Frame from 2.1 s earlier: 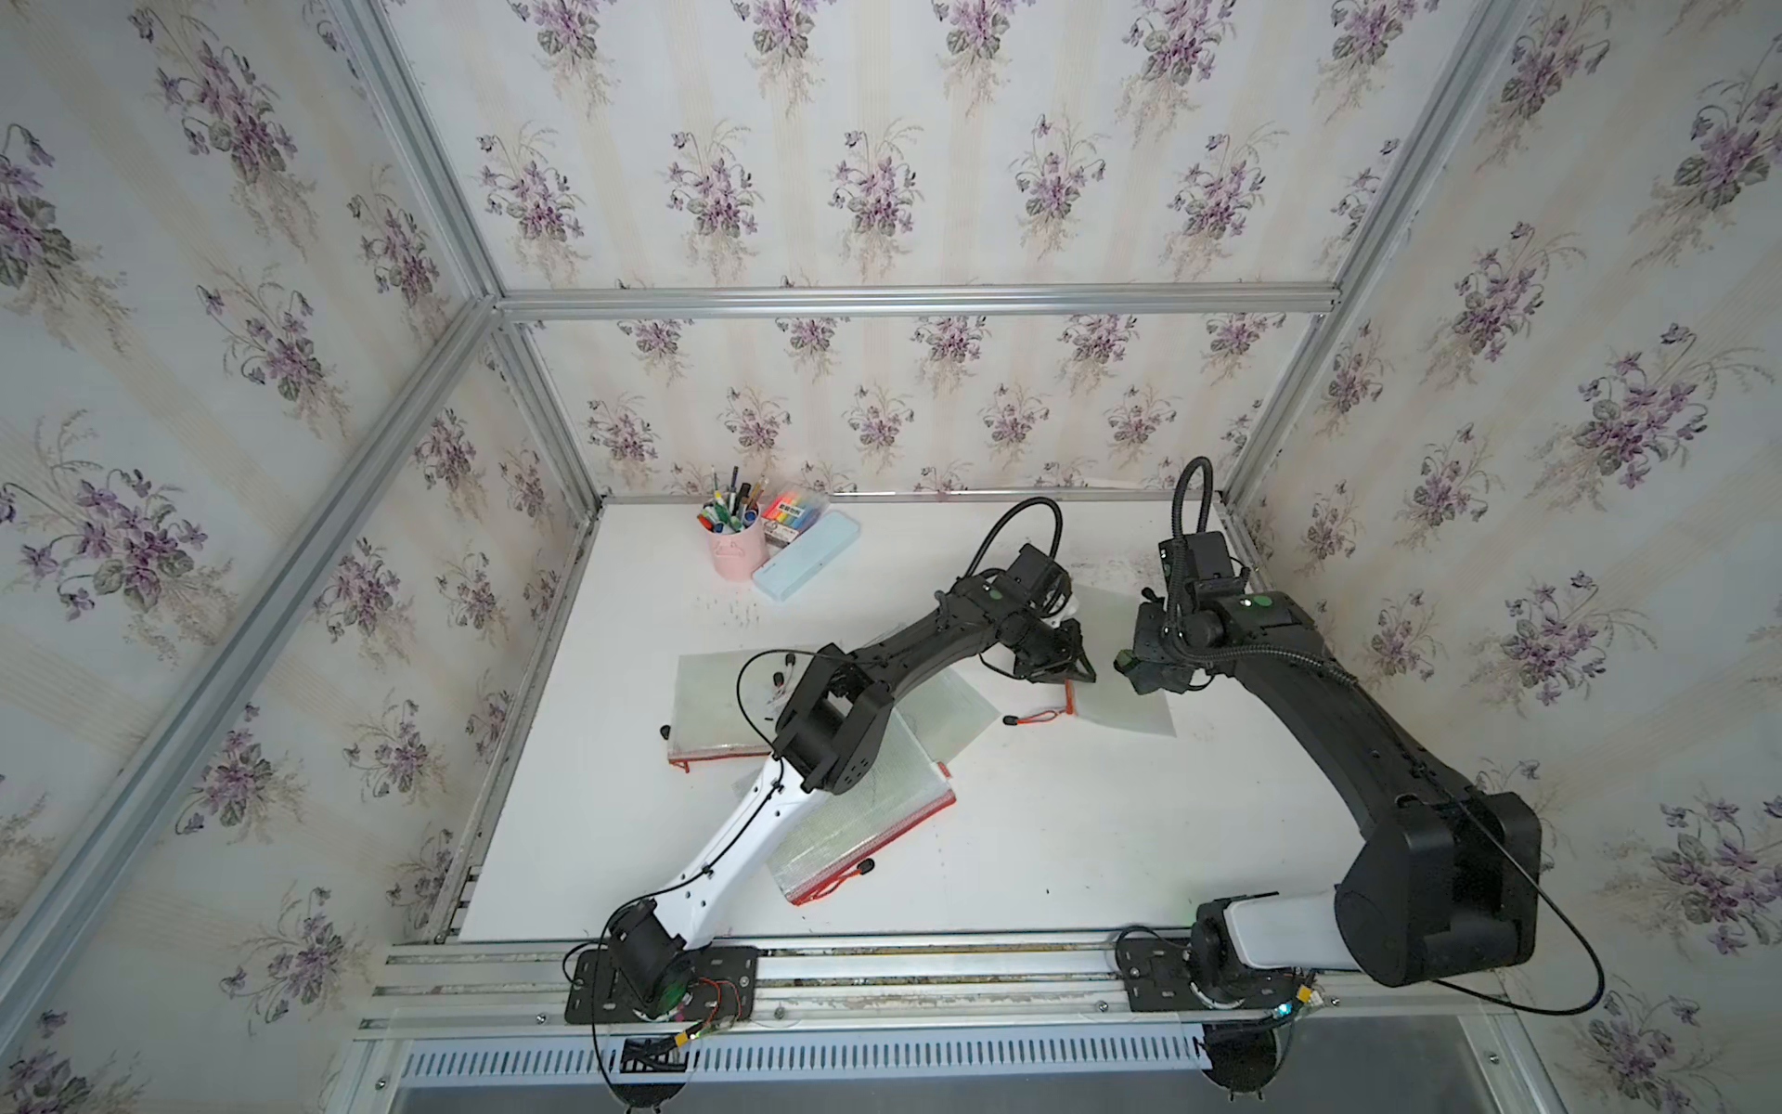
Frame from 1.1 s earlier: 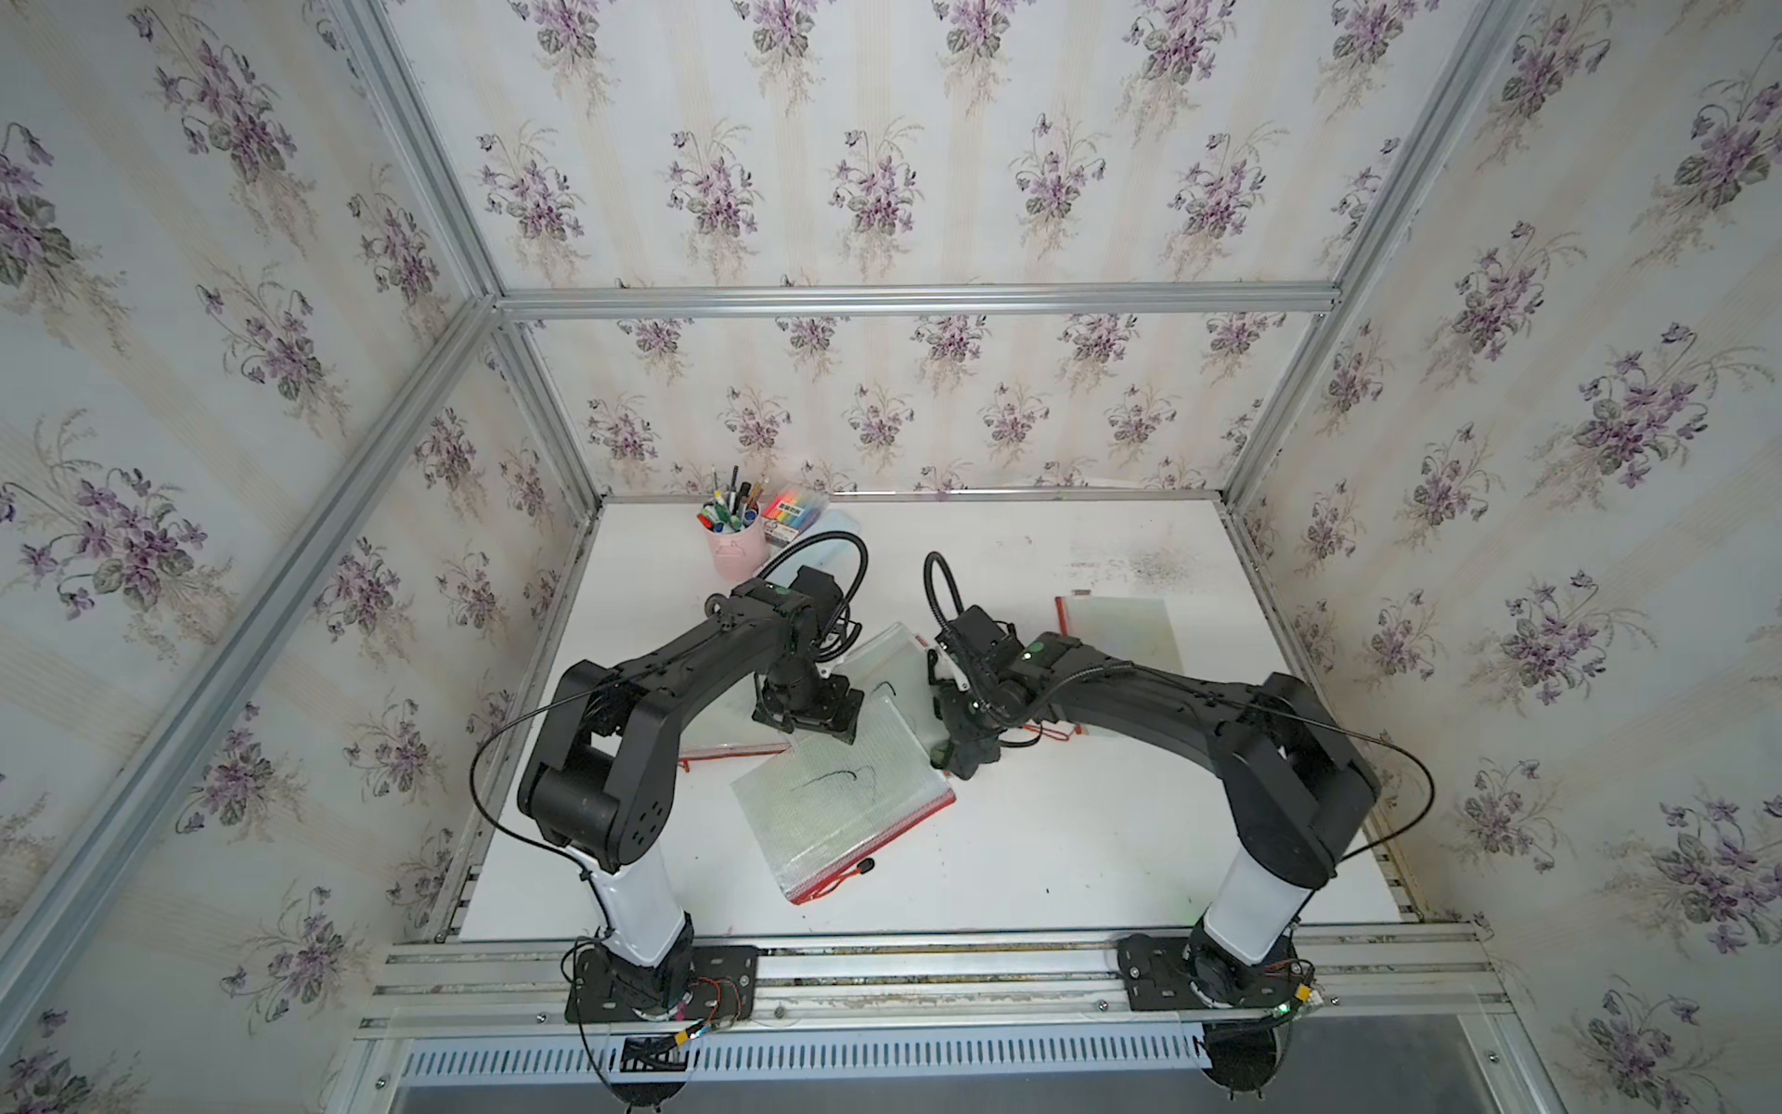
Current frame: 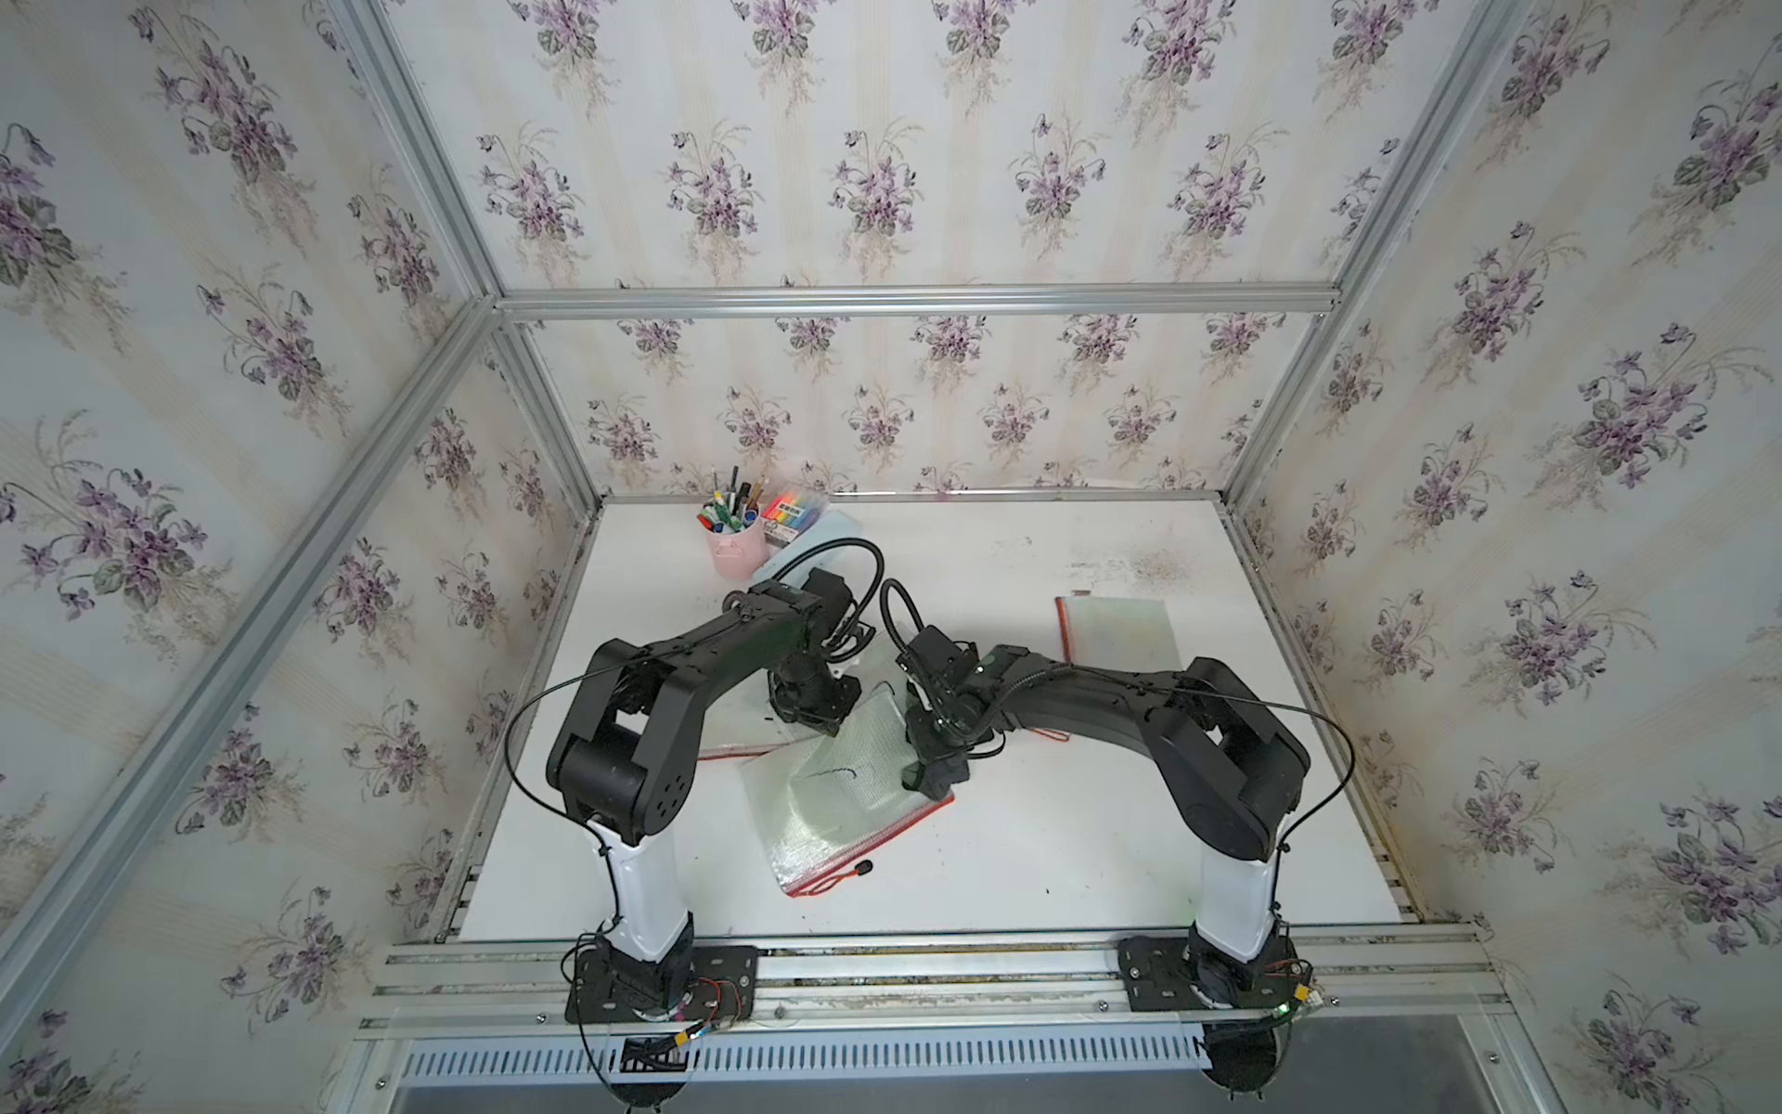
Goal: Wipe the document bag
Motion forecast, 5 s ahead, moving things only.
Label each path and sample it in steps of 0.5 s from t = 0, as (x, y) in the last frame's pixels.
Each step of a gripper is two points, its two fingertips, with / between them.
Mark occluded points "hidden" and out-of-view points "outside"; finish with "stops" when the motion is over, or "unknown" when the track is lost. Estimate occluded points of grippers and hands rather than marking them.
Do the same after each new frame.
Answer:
mesh document bag with red zipper: (844, 791) (908, 770) (951, 753) (950, 750) (947, 747) (949, 746) (952, 746) (954, 746) (958, 745) stops
dark grey wiping cloth: (933, 766) (973, 733) (993, 759) (989, 777) (984, 772) (986, 771) (979, 775) (973, 778) (969, 774) (969, 758) (966, 752)
robot's left gripper: (835, 734)/(836, 734) (873, 701)/(874, 700) (937, 707)/(937, 707) (941, 718)/(961, 709) (944, 714)/(953, 712) (947, 717)/(948, 717) (935, 723)/(940, 722) (929, 724)/(930, 723) (942, 732)/(943, 731) stops
robot's right gripper: (927, 754)/(934, 752) (1003, 646)/(1010, 646) (981, 740)/(988, 738) (988, 765)/(995, 764) (977, 749)/(984, 748) (979, 747)/(986, 746) (987, 754)/(993, 752) (984, 748)/(990, 745) (954, 763)/(961, 761) (982, 696)/(989, 697) (962, 736)/(970, 735)

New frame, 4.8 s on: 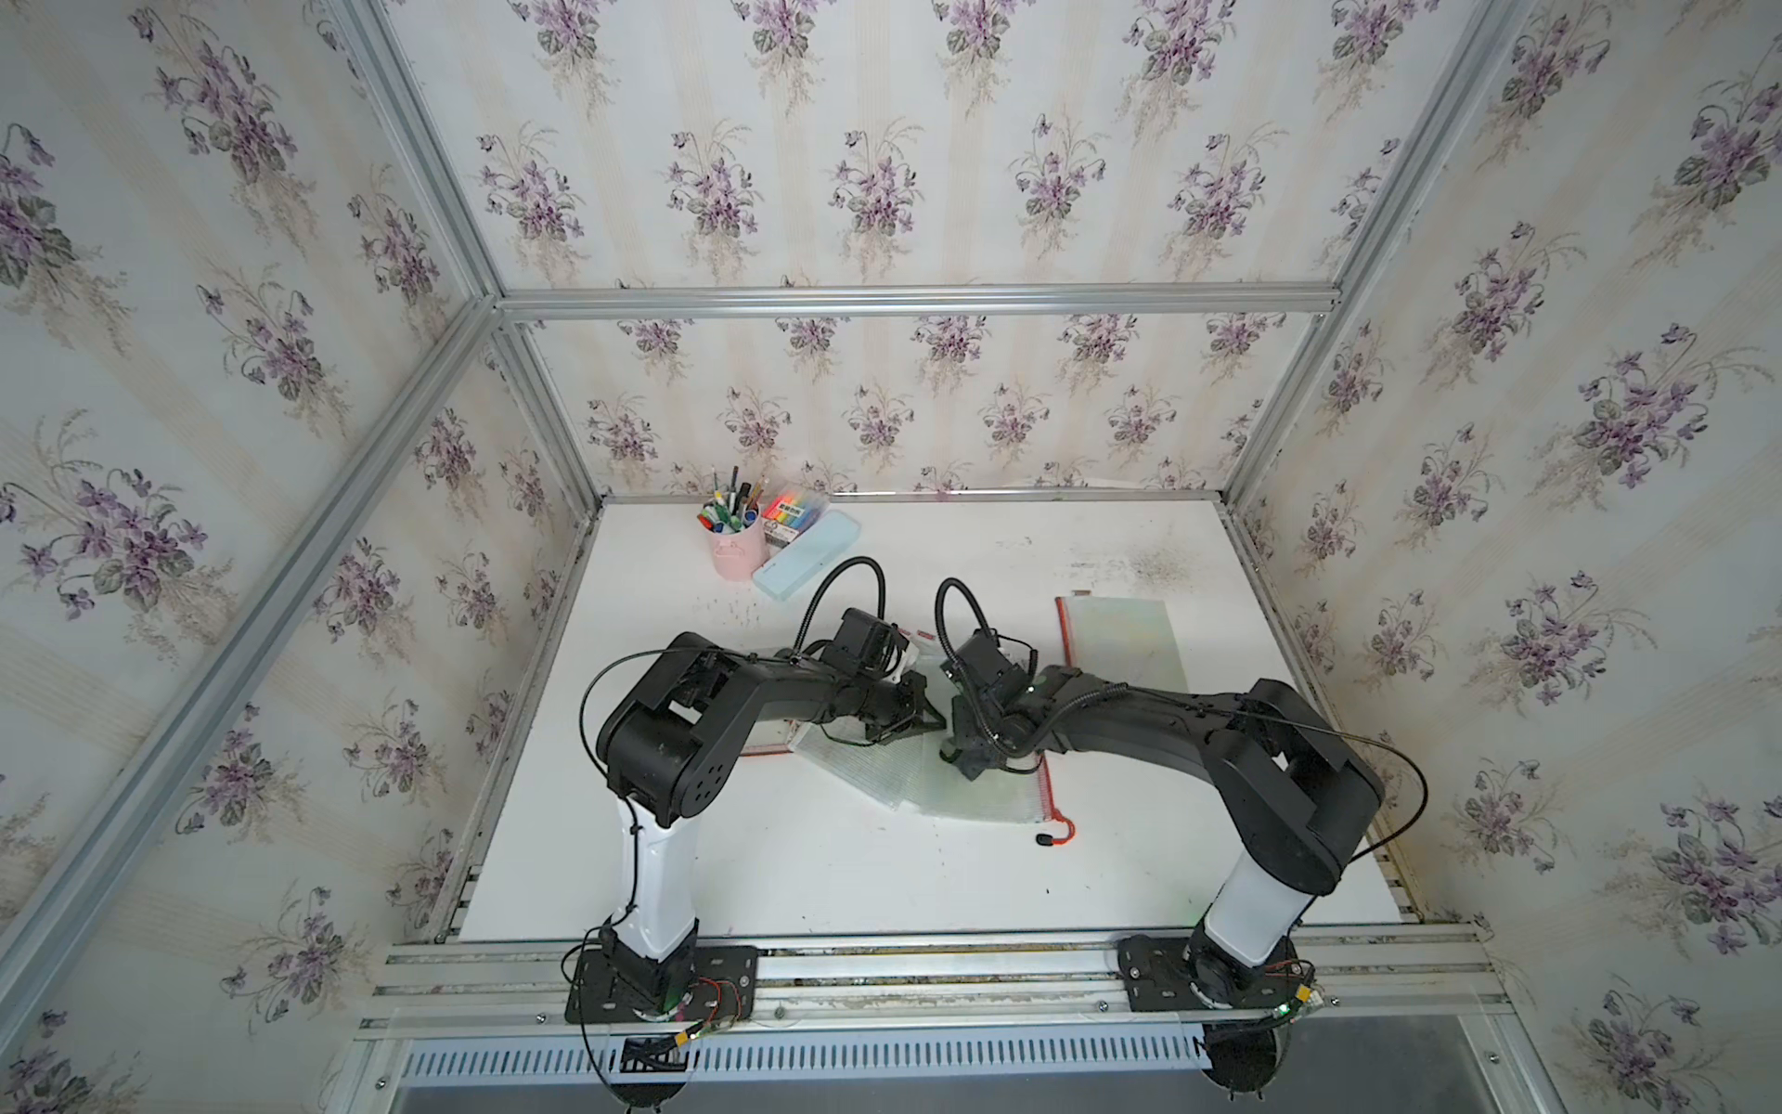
mesh document bag with red zipper: (972, 738) (970, 743) (970, 745) (974, 742) (975, 741) (979, 739) (972, 744) (974, 744) (941, 735) (857, 719) (884, 749)
dark grey wiping cloth: (969, 749) (963, 757) (967, 761) (989, 762) (964, 754) (969, 724) (960, 760) (988, 718) (1028, 703) (1057, 691) (1082, 693)
robot's left gripper: (943, 728)/(944, 728) (946, 729)/(946, 728) (949, 729)/(949, 729) (949, 726)/(949, 726) (949, 727)/(949, 727) (949, 727)/(950, 726) (947, 729)/(948, 728) (946, 730)/(947, 729) (936, 725)/(937, 724) (816, 650)/(817, 650) (934, 717)/(935, 717)
robot's right gripper: (972, 720)/(980, 720) (1000, 698)/(1007, 699) (959, 740)/(966, 738) (971, 739)/(978, 738) (1020, 739)/(1028, 739) (993, 676)/(1000, 676) (966, 746)/(973, 744) (971, 685)/(978, 685) (1029, 682)/(1037, 682) (1051, 665)/(1059, 665) (1093, 663)/(1101, 664)

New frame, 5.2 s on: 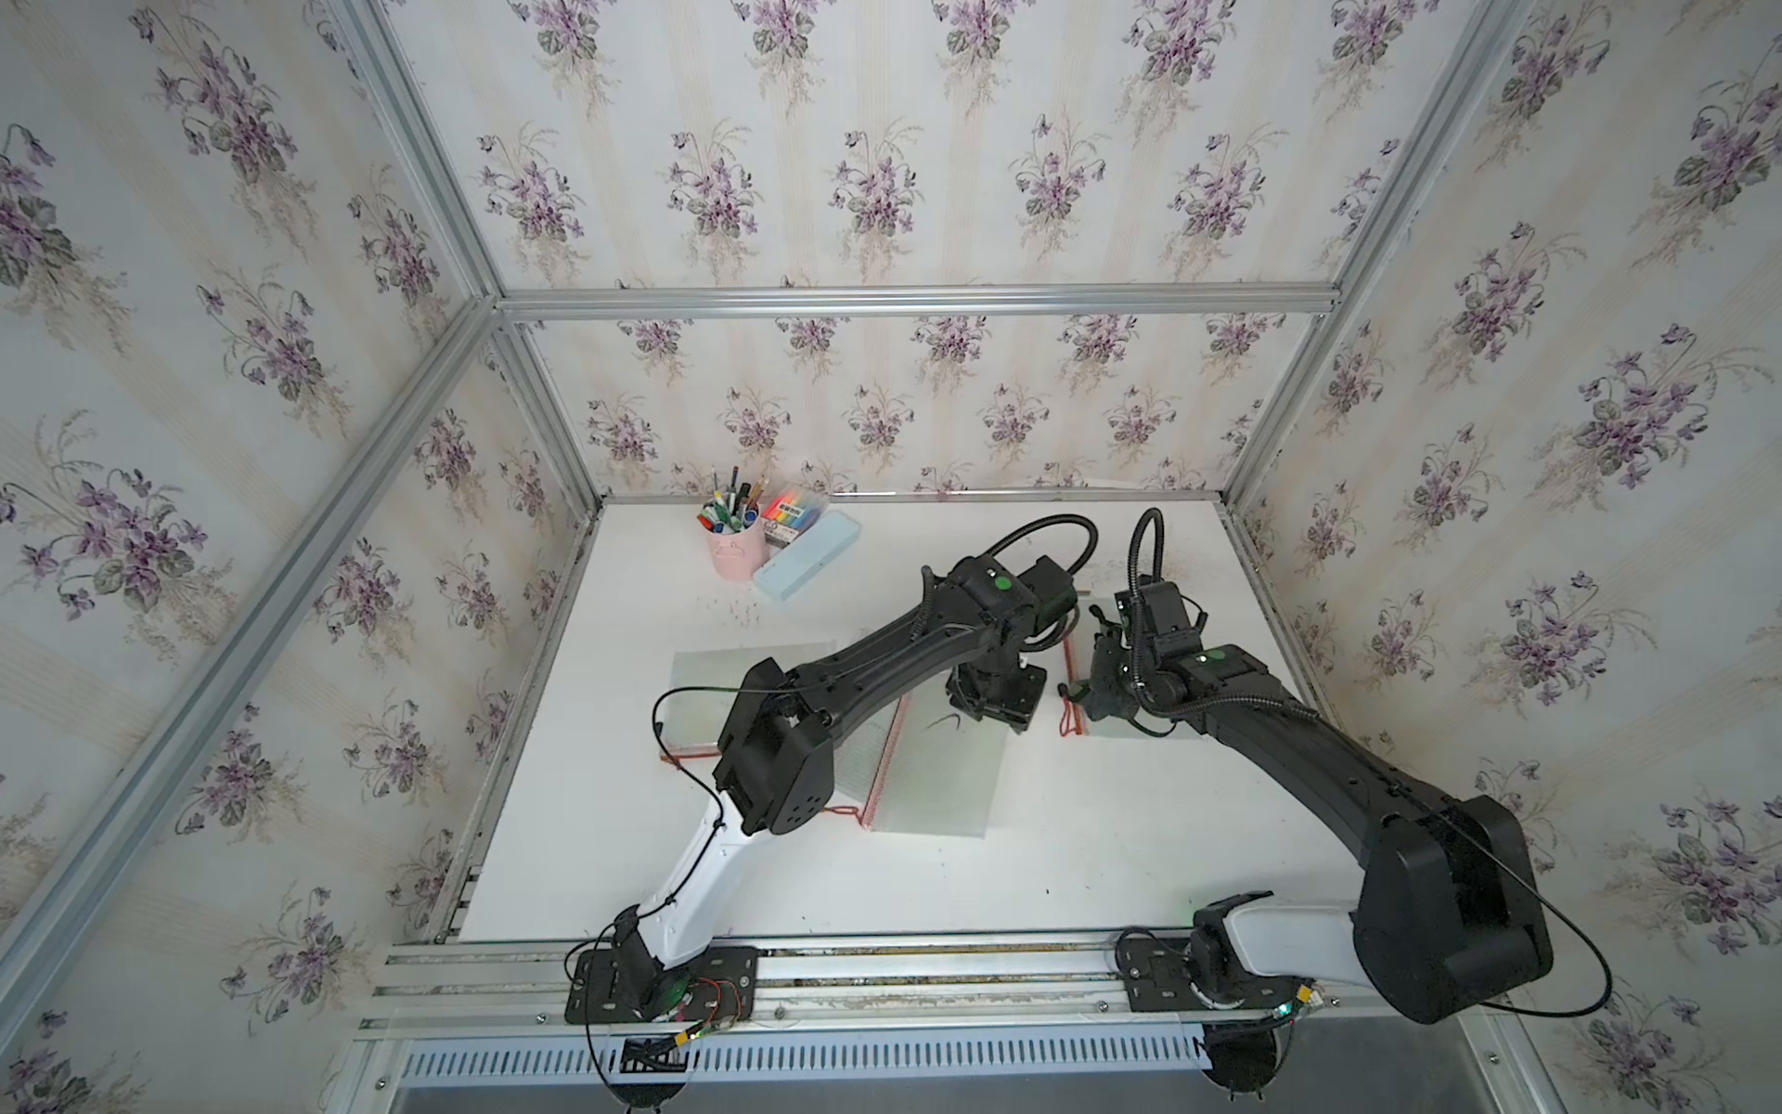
mesh document bag with red zipper: (938, 755) (942, 766) (945, 765) (945, 749) (944, 746) (954, 746) (967, 750) stops
dark grey wiping cloth: (1097, 693) (1027, 729) (977, 746) (968, 737) (966, 735) (957, 735) (942, 738) (943, 742) (960, 748) (1000, 740) (999, 745)
robot's left gripper: (982, 715)/(1019, 727) (885, 705)/(942, 697) (891, 739)/(938, 728) (901, 726)/(936, 704) (905, 732)/(915, 726) (915, 750)/(916, 750) (922, 752)/(923, 752) stops
robot's right gripper: (1108, 663)/(1116, 664) (1012, 676)/(1020, 675) (978, 729)/(986, 729) (966, 717)/(973, 717) (965, 714)/(972, 714) (932, 717)/(940, 716) (957, 701)/(964, 701) (978, 713)/(985, 713) (979, 717)/(987, 717) (987, 715)/(994, 714) (945, 690)/(952, 689)

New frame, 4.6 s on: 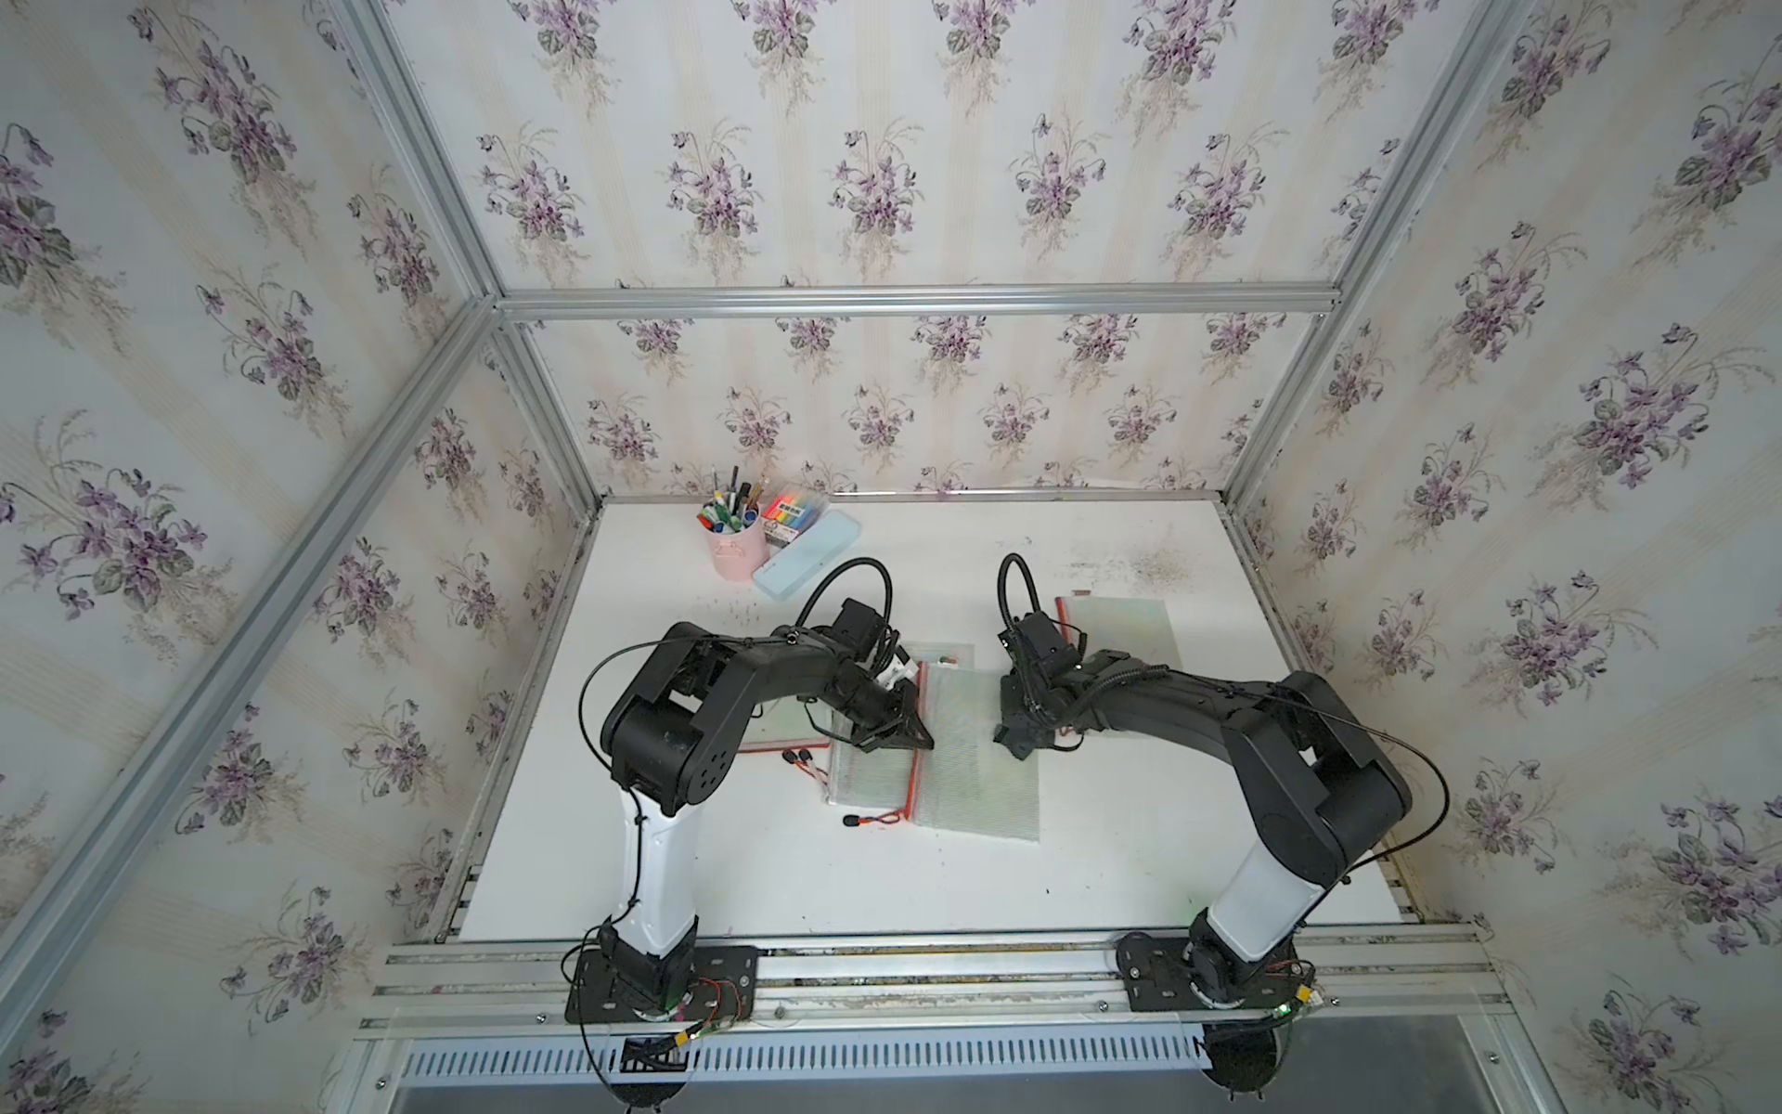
mesh document bag with red zipper: (975, 752) (975, 748) (975, 745) (977, 742) (1018, 702) (1128, 646) (1127, 661) stops
dark grey wiping cloth: (1019, 730) (994, 749) (992, 767) (1009, 784) (1112, 693) (1212, 618) (1196, 641) (1166, 668) (1016, 710) (934, 737) (923, 731)
robot's left gripper: (929, 747)/(930, 746) (930, 743)/(931, 742) (930, 744)/(931, 743) (927, 743)/(928, 743) (959, 672)/(960, 672) (1112, 626)/(1113, 626) (1093, 648)/(1096, 647) (1002, 639)/(1065, 635) (817, 683)/(883, 682) (830, 704)/(876, 697) (844, 685)/(871, 680)
robot's right gripper: (1013, 704)/(1020, 704) (985, 689)/(992, 689) (993, 770)/(1001, 769) (962, 772)/(970, 771) (1079, 638)/(1088, 640) (1232, 582)/(1243, 586) (1208, 611)/(1219, 615) (1199, 621)/(1210, 625) (980, 654)/(990, 652) (926, 715)/(935, 712) (910, 709)/(919, 707)

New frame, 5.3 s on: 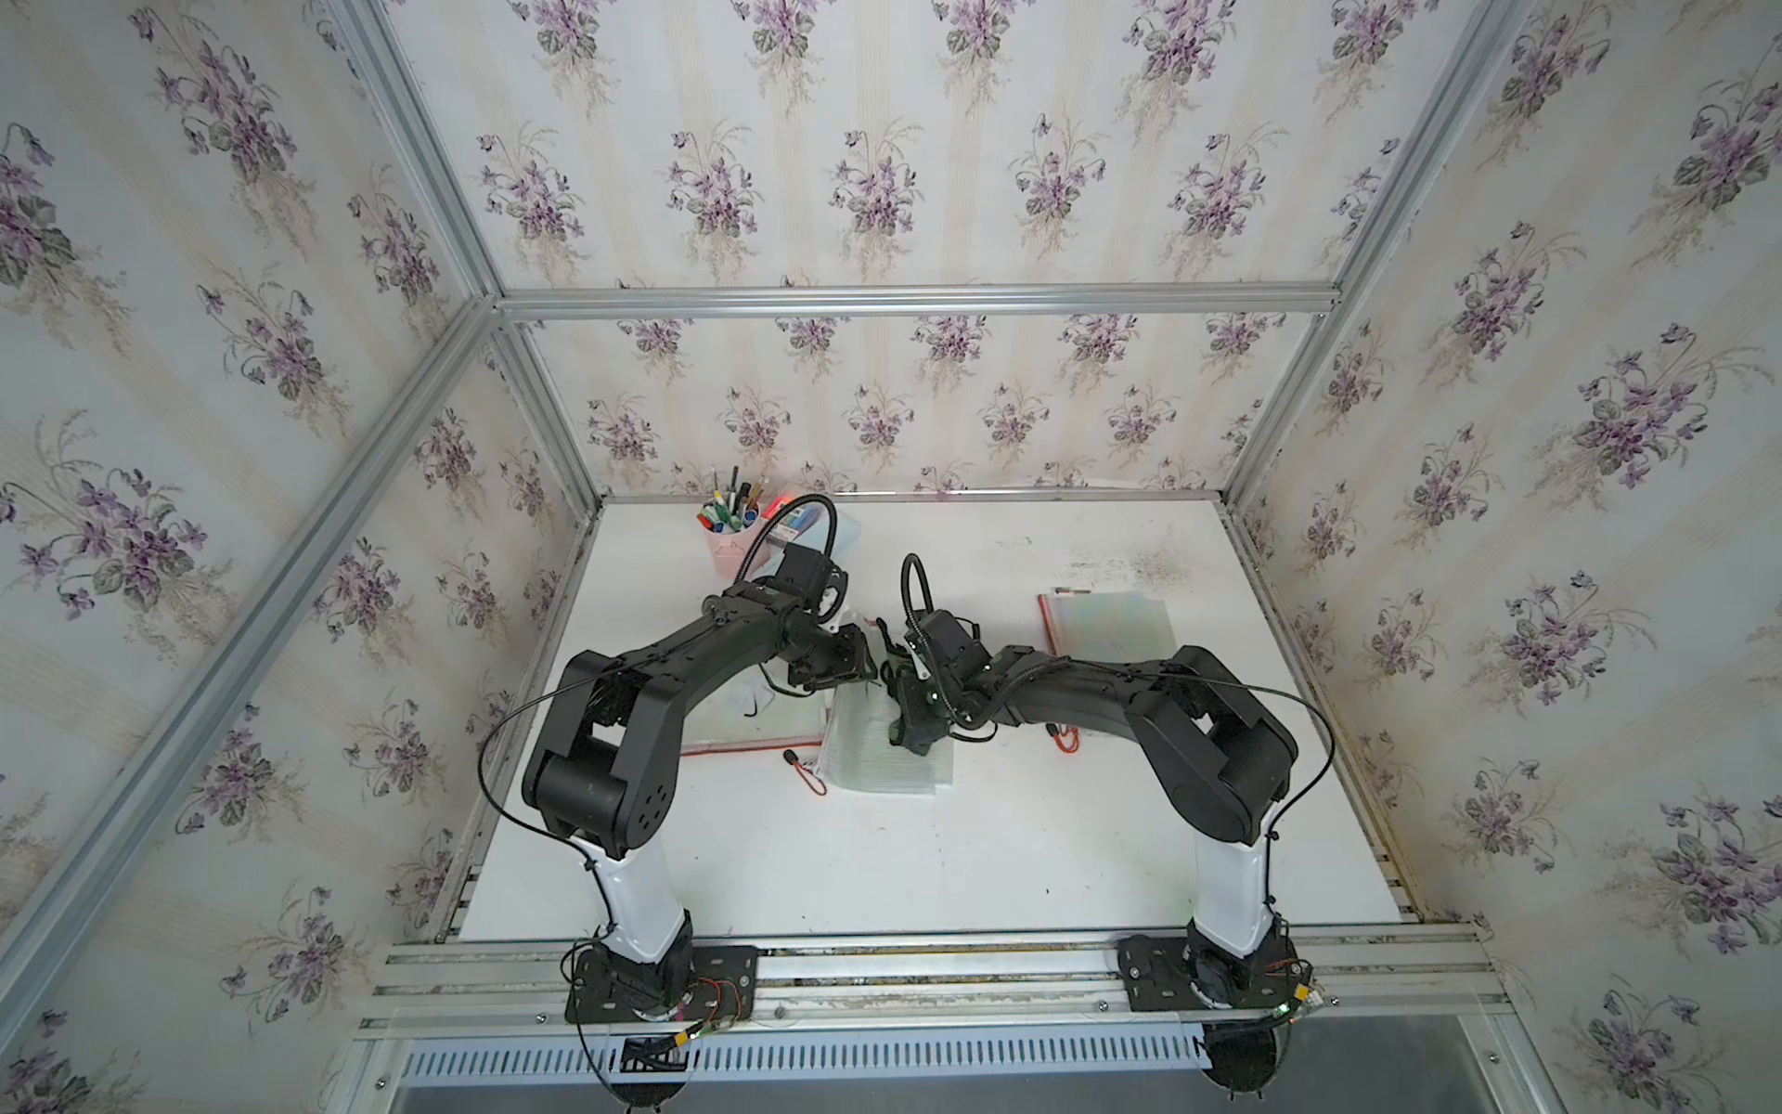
mesh document bag with white zipper: (885, 710) (892, 709) (925, 722) (958, 731) stops
dark grey wiping cloth: (916, 727) (931, 715) (964, 681) (971, 684) (958, 714) (954, 724) (958, 719) (967, 712) (949, 700) (948, 712) (947, 747)
robot's left gripper: (849, 682)/(876, 675) (856, 683)/(857, 683) (899, 687)/(901, 686) (915, 726)/(916, 725) stops
robot's right gripper: (903, 705)/(911, 703) (905, 701)/(914, 700) (1001, 594)/(1010, 593) (926, 712)/(933, 709) (956, 690)/(963, 688) (974, 683)/(981, 682) (965, 686)/(973, 685) (950, 705)/(959, 703) (927, 676)/(936, 674) (967, 683)/(976, 681) (964, 714)/(974, 712)

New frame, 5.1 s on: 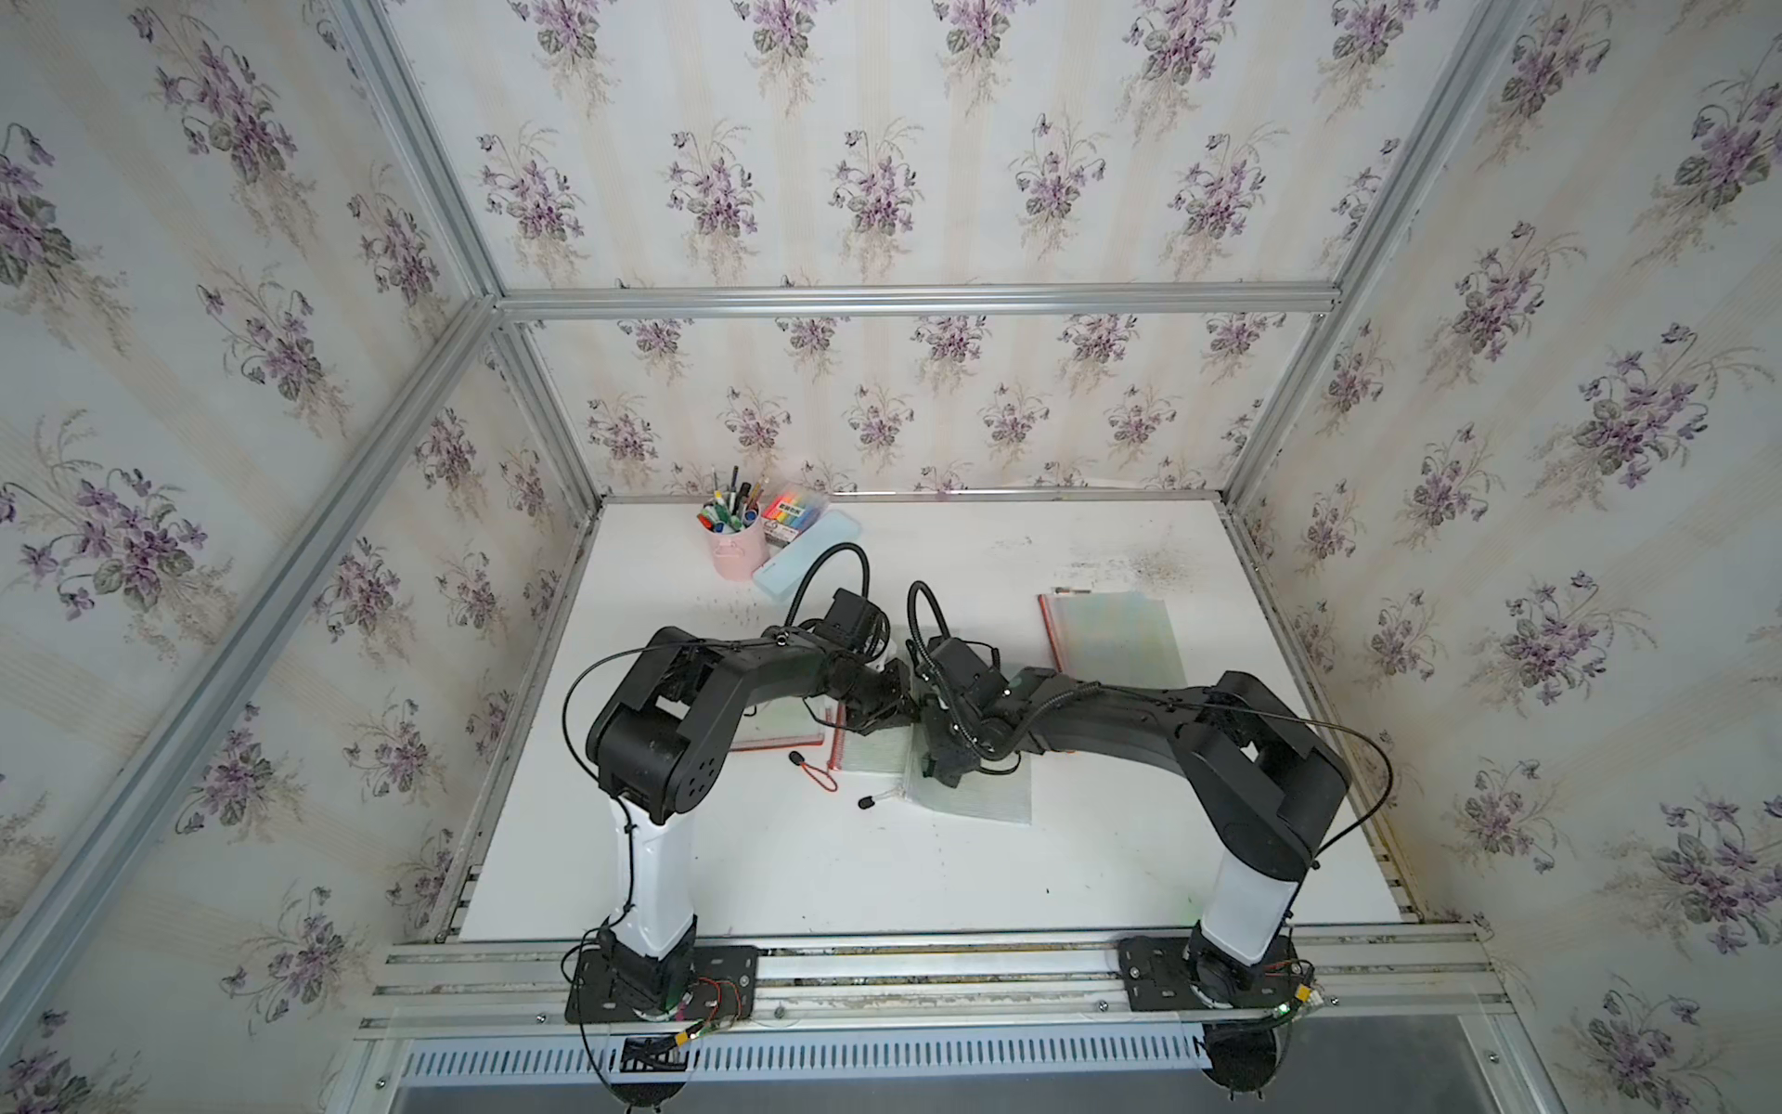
mesh document bag with white zipper: (969, 735) (969, 735) (918, 704) (878, 723) (888, 757) (905, 768) (919, 777) (917, 773) (916, 764) (940, 754) (972, 746)
dark grey wiping cloth: (947, 755) (949, 785) (1034, 740) (1060, 705) (1059, 704) (1014, 726) (976, 742) (970, 738) (973, 732) (983, 741) (991, 760)
robot's left gripper: (920, 722)/(922, 721) (922, 722)/(924, 721) (902, 687)/(904, 686) (863, 671)/(865, 671) (968, 723)/(1017, 733) (870, 720)/(927, 711) (865, 730)/(921, 721) (894, 707)/(937, 686) (903, 703)/(913, 699) (936, 693)/(936, 693) (940, 696)/(941, 695)
robot's right gripper: (939, 727)/(949, 725) (930, 756)/(942, 752) (1055, 704)/(1069, 705) (1058, 664)/(1071, 665) (1110, 648)/(1123, 651) (983, 680)/(996, 678) (961, 722)/(973, 720) (954, 718)/(966, 716) (954, 715)/(966, 713) (968, 672)/(979, 670) (990, 720)/(1000, 719)

